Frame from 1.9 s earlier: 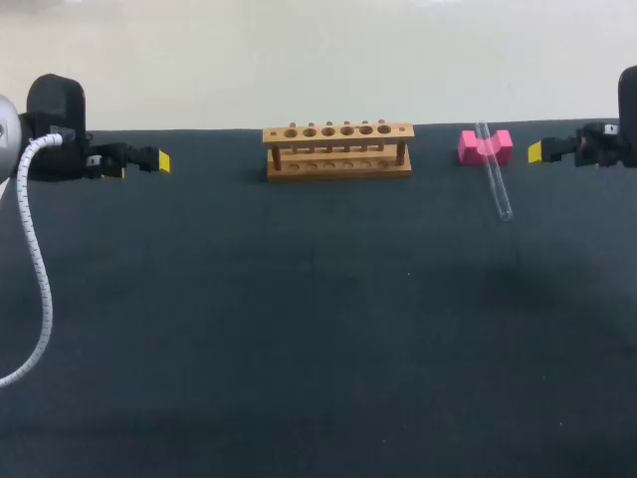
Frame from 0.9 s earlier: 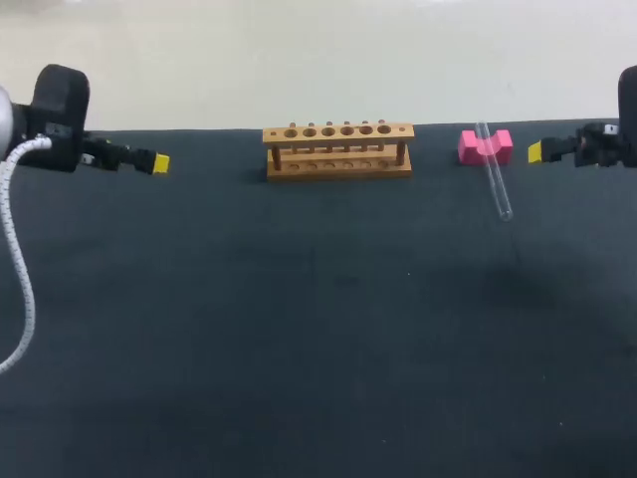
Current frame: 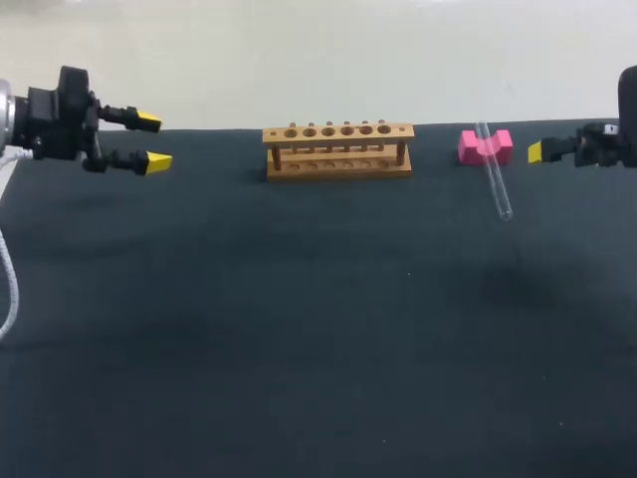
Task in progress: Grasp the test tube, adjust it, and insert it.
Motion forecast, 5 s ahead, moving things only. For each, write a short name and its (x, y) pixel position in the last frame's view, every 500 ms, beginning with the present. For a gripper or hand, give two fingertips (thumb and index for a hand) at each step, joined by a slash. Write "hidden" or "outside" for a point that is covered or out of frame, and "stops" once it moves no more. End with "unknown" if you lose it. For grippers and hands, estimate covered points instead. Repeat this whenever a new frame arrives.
robot's left gripper: (159, 128)/(169, 163) (180, 123)/(185, 162) (187, 123)/(192, 160) (188, 122)/(194, 159) (189, 125)/(193, 156) (191, 138)/(191, 142) (190, 130)/(192, 150) (188, 122)/(194, 159) stops
robot's right gripper: (531, 158)/(575, 162) (531, 158)/(575, 162) (531, 158)/(575, 162) (531, 158)/(575, 162) (531, 158)/(575, 162) (531, 158)/(575, 162) (531, 158)/(575, 162) (526, 150)/(572, 149) (507, 154)/(554, 153) (497, 160)/(548, 159) (491, 160)/(545, 160)

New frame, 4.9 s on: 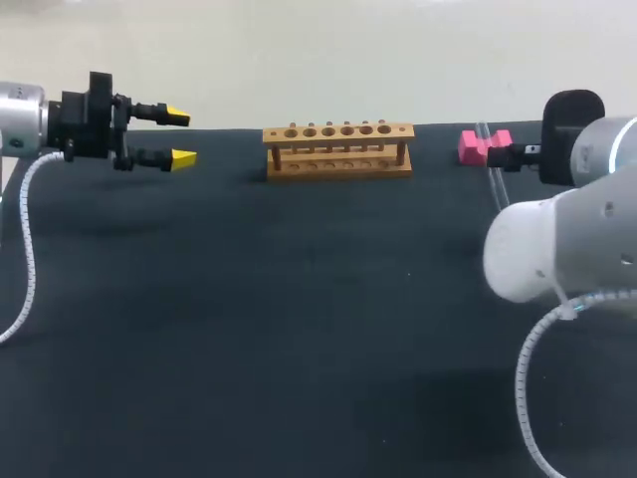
clear glass test tube: (495, 170) (495, 170) (495, 170) (495, 170) (495, 170) (495, 170) (495, 170) (495, 170) (496, 170) (499, 162) (481, 156)
robot's right gripper: (491, 159)/(544, 160) (492, 151)/(548, 154) (476, 155)/(532, 156) (462, 160)/(516, 160) (464, 166)/(516, 166) (467, 170)/(516, 169) (471, 171)/(509, 169) (481, 172)/(503, 171) (486, 171)/(497, 171) (490, 160)/(502, 160) (471, 148)/(483, 148)

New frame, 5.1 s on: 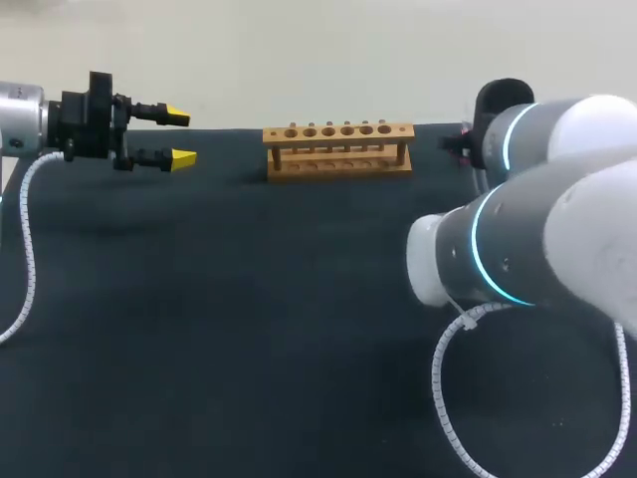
clear glass test tube: (476, 154) (443, 155) (409, 155) (376, 155) (377, 156) (377, 156) (377, 156) (377, 157) (379, 158) (381, 158) (397, 155)
robot's right gripper: (463, 146)/(476, 147) (423, 144)/(435, 145) (393, 152)/(405, 153) (377, 154)/(390, 154) (368, 160)/(381, 160) (369, 157)/(381, 158) (368, 160)/(380, 161) (367, 163)/(378, 164) (368, 166)/(379, 167) (370, 166)/(382, 167) (386, 164)/(398, 165)

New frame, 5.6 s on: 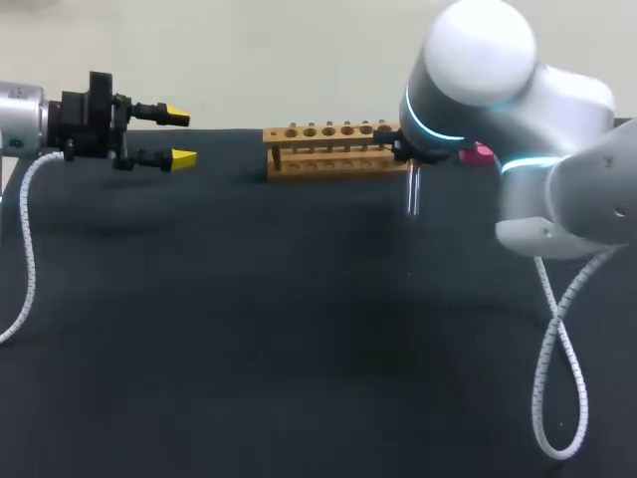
clear glass test tube: (417, 151) (427, 153) (435, 154) (434, 152) (430, 151) (420, 151) (410, 151) (399, 151) (388, 150) (385, 152) (384, 154)
human hand: outside outside (552, 121)/(517, 96) (499, 127)/(464, 102) (476, 130)/(441, 106) outside outside outside outside outside outside
robot's right gripper: (407, 161)/(420, 162) (423, 164)/(436, 165) (427, 162)/(440, 163) (426, 161)/(440, 163) (426, 161)/(440, 163) (417, 157)/(431, 158) (395, 152)/(408, 152) (377, 153)/(390, 152) (374, 152)/(387, 152) (374, 154)/(386, 154) (373, 160)/(384, 161)

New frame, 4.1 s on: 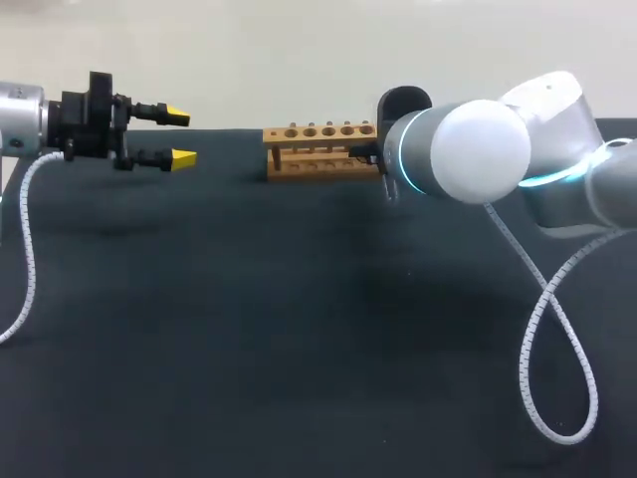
clear glass test tube: (386, 150) (385, 152) (384, 154) (382, 156) (388, 155) (396, 155) (406, 155) (416, 156) (424, 159) stops
human hand: outside outside outside outside outside outside outside outside (569, 131)/(511, 95) (491, 140)/(432, 96) (484, 145)/(422, 102)
robot's right gripper: (374, 152)/(386, 152) (374, 155)/(385, 155) (373, 162)/(384, 162) (372, 165)/(383, 166) (375, 160)/(387, 161) (386, 161)/(398, 163) (397, 160)/(410, 161) (407, 158)/(420, 160) (413, 155)/(426, 158) stops

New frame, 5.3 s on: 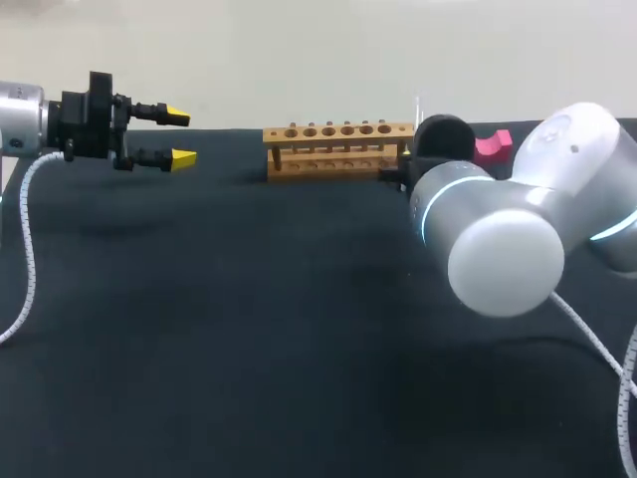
clear glass test tube: (420, 163) (409, 152) (393, 147) (381, 141) (382, 145) (382, 148) (381, 151) (378, 154) (377, 155) (380, 149) (389, 141)
robot's right gripper: (410, 160)/(424, 161) (398, 154)/(411, 153) (385, 153)/(398, 153) (371, 150)/(384, 150) (370, 151)/(382, 152) (370, 157)/(382, 157) (369, 160)/(380, 161) (366, 164)/(377, 164) (365, 166)/(376, 167) (368, 161)/(380, 162) (375, 156)/(388, 158)

